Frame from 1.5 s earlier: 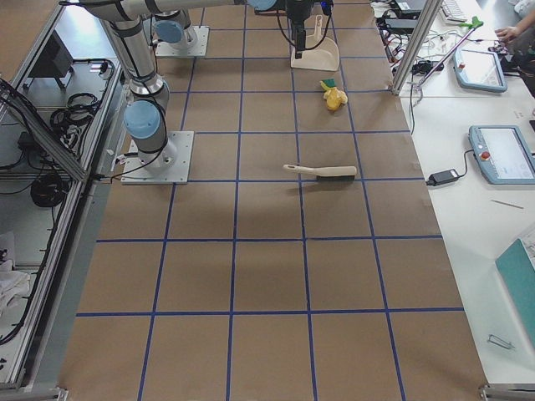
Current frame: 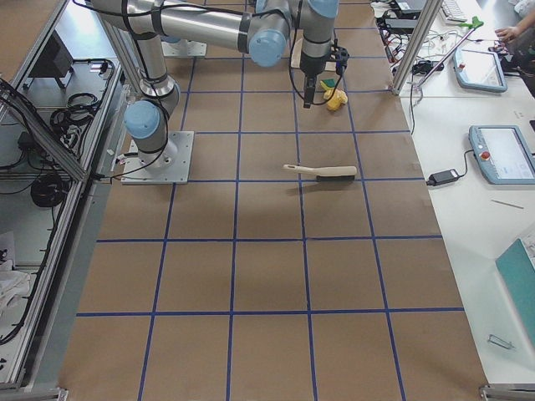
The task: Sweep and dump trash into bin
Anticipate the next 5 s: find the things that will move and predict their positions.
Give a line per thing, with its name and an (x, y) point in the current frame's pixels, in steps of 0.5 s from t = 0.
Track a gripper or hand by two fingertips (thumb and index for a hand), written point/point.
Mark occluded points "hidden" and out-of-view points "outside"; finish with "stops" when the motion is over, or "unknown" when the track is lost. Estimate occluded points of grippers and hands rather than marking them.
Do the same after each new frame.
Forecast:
beige hand brush: (324, 173) (324, 173) (324, 173) (324, 173) (324, 173) (324, 173) (325, 173) (325, 172) (328, 164) (333, 148) (336, 134)
robot's left gripper: outside (290, 4)/(289, 14) (305, 22)/(301, 33) (321, 18)/(309, 27) (325, 26)/(309, 30) (328, 22)/(310, 25) (333, 26)/(315, 29) (325, 31)/(310, 32) (326, 29)/(311, 31) (327, 28)/(310, 30) (322, 30)/(314, 31)
robot's right gripper: (312, 104)/(310, 123) (316, 144)/(316, 164) (313, 161)/(313, 180) (307, 160)/(307, 179) (303, 162)/(303, 180) (301, 167)/(301, 178) (301, 170)/(301, 176) (300, 170)/(300, 175) (302, 167)/(302, 173) (310, 148)/(311, 153) (314, 133)/(315, 138)

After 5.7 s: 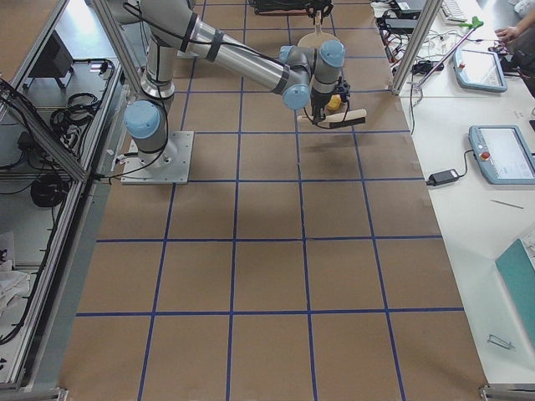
beige hand brush: (336, 119) (335, 114) (333, 109) (332, 107) (330, 104) (327, 99) (323, 92) (320, 85) (316, 78) (314, 71) (312, 63)
green and yellow sponge: hidden hidden hidden hidden (328, 83) (327, 80) (325, 75) (322, 69) (320, 63) (321, 58) (321, 52)
yellow toy potato: (333, 103) (332, 101) (332, 100) (331, 98) (330, 96) (328, 92) (324, 85) (321, 79) (318, 72) (314, 65) (311, 58)
toy croissant: (338, 95) (338, 95) (338, 95) (338, 95) (337, 94) (335, 90) (332, 83) (329, 77) (326, 70) (323, 64) (321, 57)
robot's right gripper: (314, 120)/(315, 125) (312, 111)/(313, 116) (314, 108)/(314, 113) (312, 105)/(312, 109) (309, 101)/(309, 106) (307, 98)/(307, 103) (304, 91)/(304, 95) (300, 82)/(300, 87) (295, 75)/(295, 80) (293, 67)/(293, 71) (291, 55)/(290, 59)

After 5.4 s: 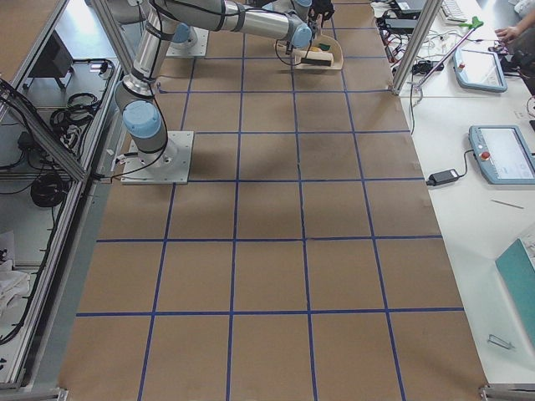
beige hand brush: (310, 57) (315, 57) (327, 73) (338, 96) (344, 134) (340, 157) (336, 164) (334, 165) (331, 167) (326, 168) (324, 169)
beige dustpan: (318, 50) (318, 50) (319, 51) (321, 50) (322, 41) (325, 27) hidden hidden hidden hidden hidden
green and yellow sponge: (322, 48) (322, 48) hidden hidden (324, 41) (326, 28) hidden hidden hidden hidden hidden
yellow toy potato: (308, 53) (308, 53) (308, 57) (309, 57) (311, 45) (311, 29) hidden hidden hidden hidden hidden
toy croissant: (318, 52) (320, 53) (324, 58) (327, 60) (329, 49) (330, 32) hidden hidden hidden hidden hidden
robot's left gripper: (322, 30)/(316, 30) (322, 30)/(316, 30) (322, 31)/(315, 30) (322, 33)/(316, 33) (321, 30)/(315, 30) (318, 17)/(312, 17) outside outside outside outside outside
robot's right gripper: (289, 51)/(288, 56) (295, 52)/(295, 57) (302, 63)/(302, 67) (316, 89)/(316, 93) (322, 127)/(321, 132) (316, 156)/(316, 162) (313, 161)/(313, 166) (309, 162)/(309, 167) (308, 162)/(308, 168) (309, 160)/(308, 169) (310, 157)/(310, 170)

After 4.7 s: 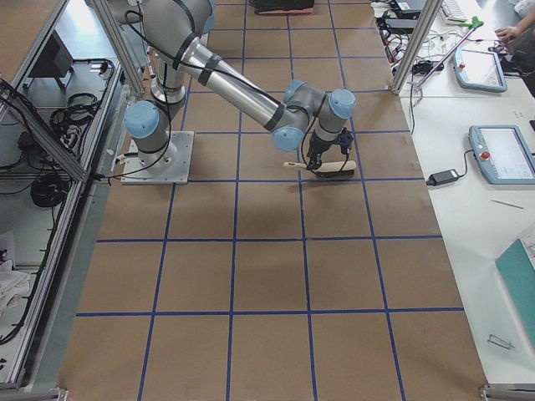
robot's left gripper: outside outside outside outside outside outside outside outside outside outside (326, 16)/(319, 15)
robot's right gripper: (309, 159)/(309, 170) (314, 152)/(314, 167) (315, 108)/(318, 127) (299, 60)/(303, 79) (296, 54)/(301, 72) stops

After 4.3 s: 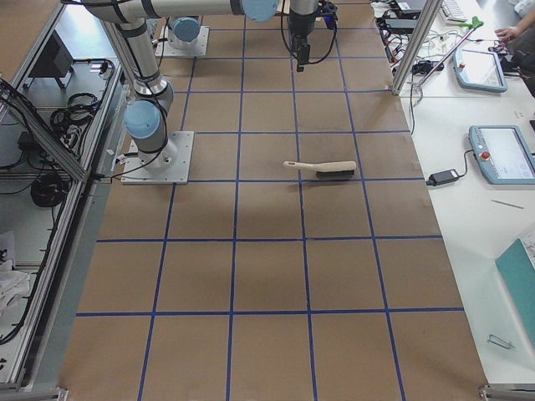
beige dustpan: hidden hidden (321, 40) (320, 46) (320, 50) stops
robot's left gripper: outside (323, 8)/(316, 7) (326, 25)/(320, 24) (327, 27)/(321, 27) (325, 27)/(319, 27) (324, 29)/(318, 28) (323, 28)/(317, 28) (323, 29)/(317, 28) (322, 29)/(315, 28) (322, 20)/(313, 19) outside

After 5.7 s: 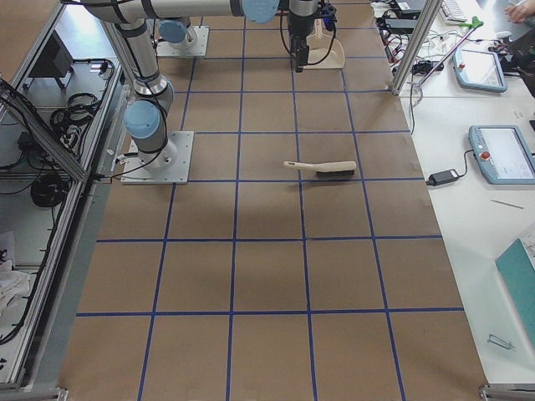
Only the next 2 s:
human hand: (507, 8)/(505, 13) (493, 19)/(488, 22) (492, 25)/(493, 29) (493, 28)/(496, 33) (495, 31)/(498, 36)

